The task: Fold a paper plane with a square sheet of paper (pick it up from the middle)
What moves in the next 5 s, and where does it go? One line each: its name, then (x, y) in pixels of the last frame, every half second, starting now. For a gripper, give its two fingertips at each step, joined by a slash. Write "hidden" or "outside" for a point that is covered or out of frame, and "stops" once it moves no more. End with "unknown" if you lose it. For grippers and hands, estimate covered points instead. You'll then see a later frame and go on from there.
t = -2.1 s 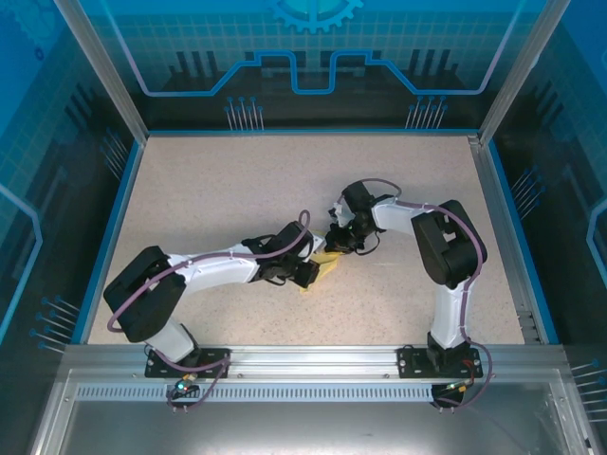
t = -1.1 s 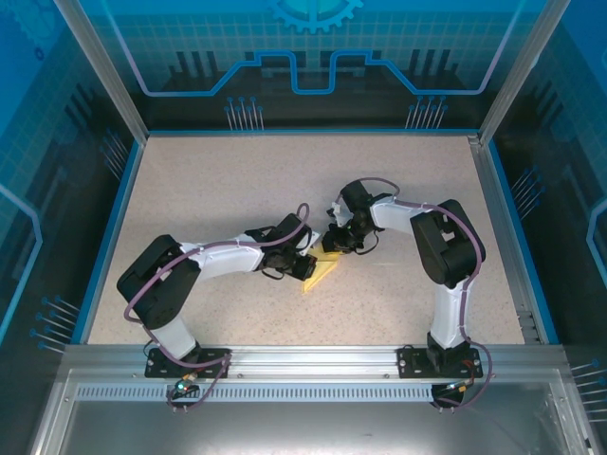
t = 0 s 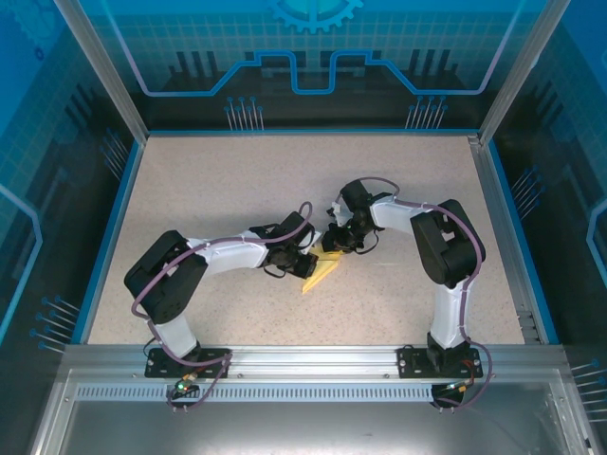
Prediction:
robot's right gripper: (324, 252)/(329, 253) (324, 252)/(329, 253) (325, 250)/(331, 251) (331, 253)/(333, 254) (320, 265)/(323, 266) (321, 267)/(323, 268) (324, 271)/(326, 272) (321, 263)/(324, 264) (327, 264)/(330, 266) (331, 264)/(334, 265) (322, 262)/(325, 263)

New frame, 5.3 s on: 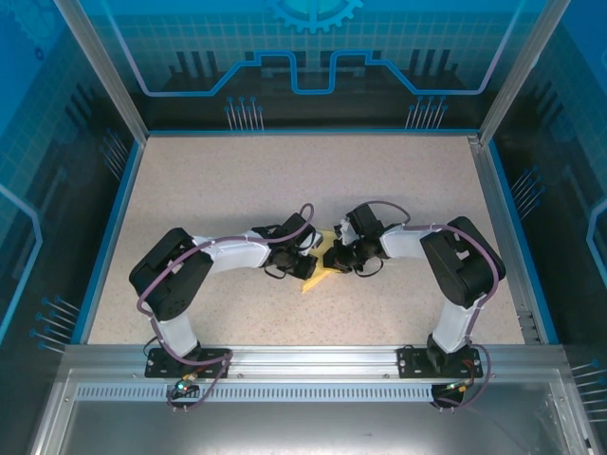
robot's left gripper: (309, 271)/(309, 272) (301, 261)/(313, 264) (320, 266)/(323, 266) (319, 279)/(321, 279) (314, 286)/(316, 286) (310, 286)/(312, 286) (302, 290)/(305, 290) (294, 290)/(298, 290) (310, 282)/(311, 282) stops

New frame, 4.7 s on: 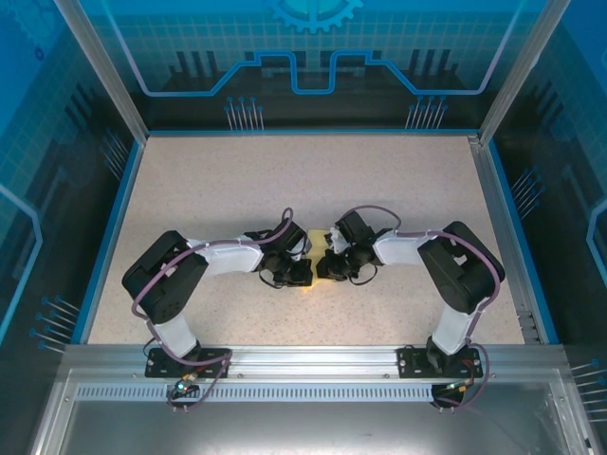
robot's left gripper: (308, 284)/(308, 284) (307, 285)/(308, 285) (307, 285)/(308, 285) (307, 285)/(308, 285) (307, 285)/(308, 285) (305, 285)/(308, 285) (313, 279)/(317, 278) (307, 290)/(311, 290) (303, 282)/(307, 282) (308, 268)/(311, 268) (305, 269)/(307, 269)
robot's right gripper: (317, 277)/(320, 278) (318, 275)/(321, 275) (329, 263)/(333, 265) (342, 254)/(345, 256) (326, 252)/(330, 254) (321, 266)/(324, 266) (322, 266)/(324, 266) (322, 266)/(324, 266) (322, 263)/(326, 264) (334, 253)/(345, 257) (326, 259)/(337, 262)

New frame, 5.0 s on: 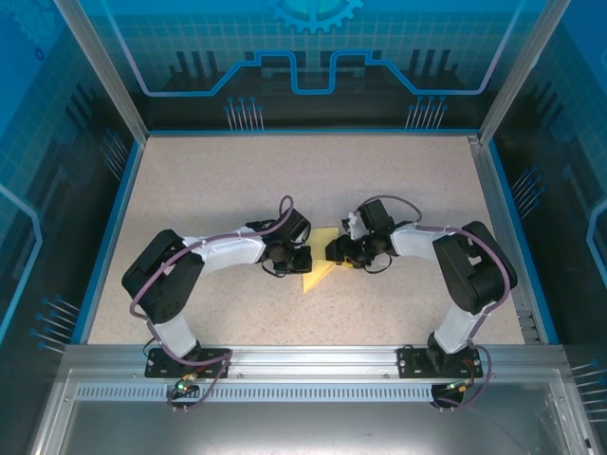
robot's left gripper: (305, 269)/(307, 269) (304, 268)/(310, 268) (304, 275)/(318, 278) (305, 275)/(321, 281) (302, 275)/(315, 281) (304, 276)/(310, 279) (306, 277)/(307, 277) (300, 273)/(300, 273) (304, 271)/(304, 271) stops
robot's right gripper: (325, 259)/(336, 262) (321, 257)/(325, 258) (320, 256)/(325, 257) (321, 255)/(326, 256) (323, 256)/(326, 257) (323, 256)/(326, 257) (324, 256)/(327, 257) (324, 243)/(334, 246) (316, 251)/(323, 253) (308, 252)/(314, 254) (307, 250)/(312, 251)

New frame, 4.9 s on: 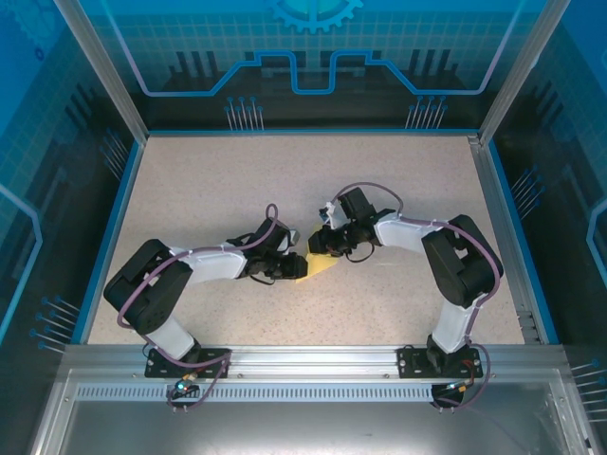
robot's right gripper: (308, 251)/(313, 252) (307, 250)/(312, 251) (307, 250)/(313, 251) (319, 245)/(323, 247) (310, 248)/(314, 249) (313, 246)/(317, 247) (321, 244)/(325, 245) (310, 246)/(314, 247) (310, 248)/(314, 250) stops

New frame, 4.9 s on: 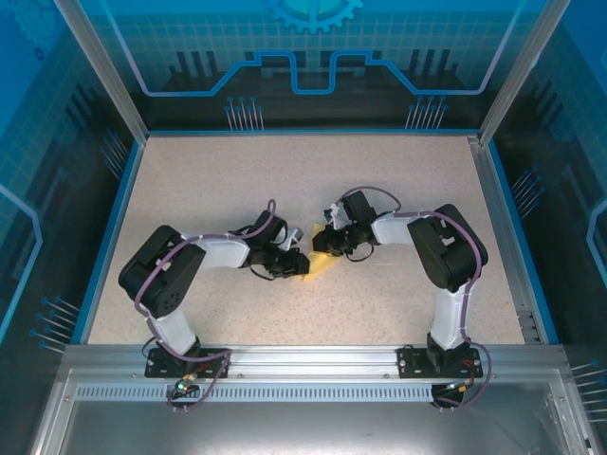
robot's left gripper: (306, 273)/(309, 272) (308, 271)/(309, 271) (307, 274)/(308, 274) (308, 277)/(308, 277) (306, 279)/(309, 278) (309, 267)/(313, 265) (316, 270)/(319, 269) (314, 277)/(317, 276) (314, 288)/(317, 287) (302, 285)/(305, 284) (319, 272)/(322, 271)

